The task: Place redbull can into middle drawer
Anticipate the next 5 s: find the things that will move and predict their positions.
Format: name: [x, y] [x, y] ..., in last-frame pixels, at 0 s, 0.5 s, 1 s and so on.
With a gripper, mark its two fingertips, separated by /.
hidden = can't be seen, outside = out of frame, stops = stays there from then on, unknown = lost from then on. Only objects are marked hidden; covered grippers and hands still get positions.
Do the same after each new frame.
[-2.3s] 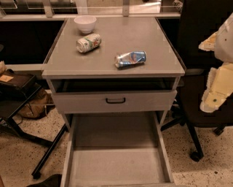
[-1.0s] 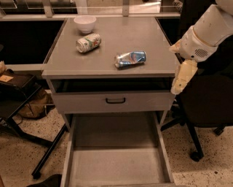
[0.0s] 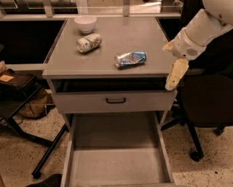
robot gripper with yellow fingers: [163, 49]/[169, 88] [153, 48]/[160, 84] [146, 46]/[154, 80] [142, 41]/[151, 75] [137, 36]/[147, 69] [131, 39]/[142, 70] [125, 42]/[138, 72] [125, 45]/[137, 72] [125, 49]/[137, 72] [125, 52]/[135, 71] [127, 53]/[131, 66]

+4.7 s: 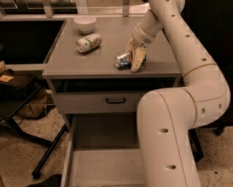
blue and silver Red Bull can: [131, 60] [130, 58] [130, 58] [133, 56] [136, 54] [137, 47] [136, 48] [136, 57] [136, 72] [136, 83] [134, 93]
robot gripper with yellow fingers: [126, 53]/[134, 70] [127, 53]/[131, 66] [127, 53]/[131, 66] [130, 51]/[133, 64] [133, 49]/[136, 62] [133, 42]/[137, 56] [133, 42]/[136, 58] [133, 51]/[136, 67] [132, 66]/[135, 82] [132, 76]/[135, 93] [130, 87]/[133, 103]

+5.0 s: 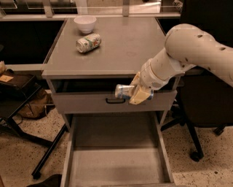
blue and silver Red Bull can: [134, 93] [135, 96] [135, 104] [134, 117] [132, 129] [132, 139] [133, 141] [134, 151] [135, 154] [135, 154] [135, 156]
robot gripper with yellow fingers: [130, 87]/[133, 103] [130, 89]/[133, 106] [130, 98]/[133, 114] [130, 110]/[131, 126] [129, 122]/[129, 138] [129, 132]/[129, 147] [130, 134]/[130, 149] [132, 145]/[131, 158] [133, 148]/[131, 161] [133, 149]/[131, 161] [133, 150]/[131, 162]

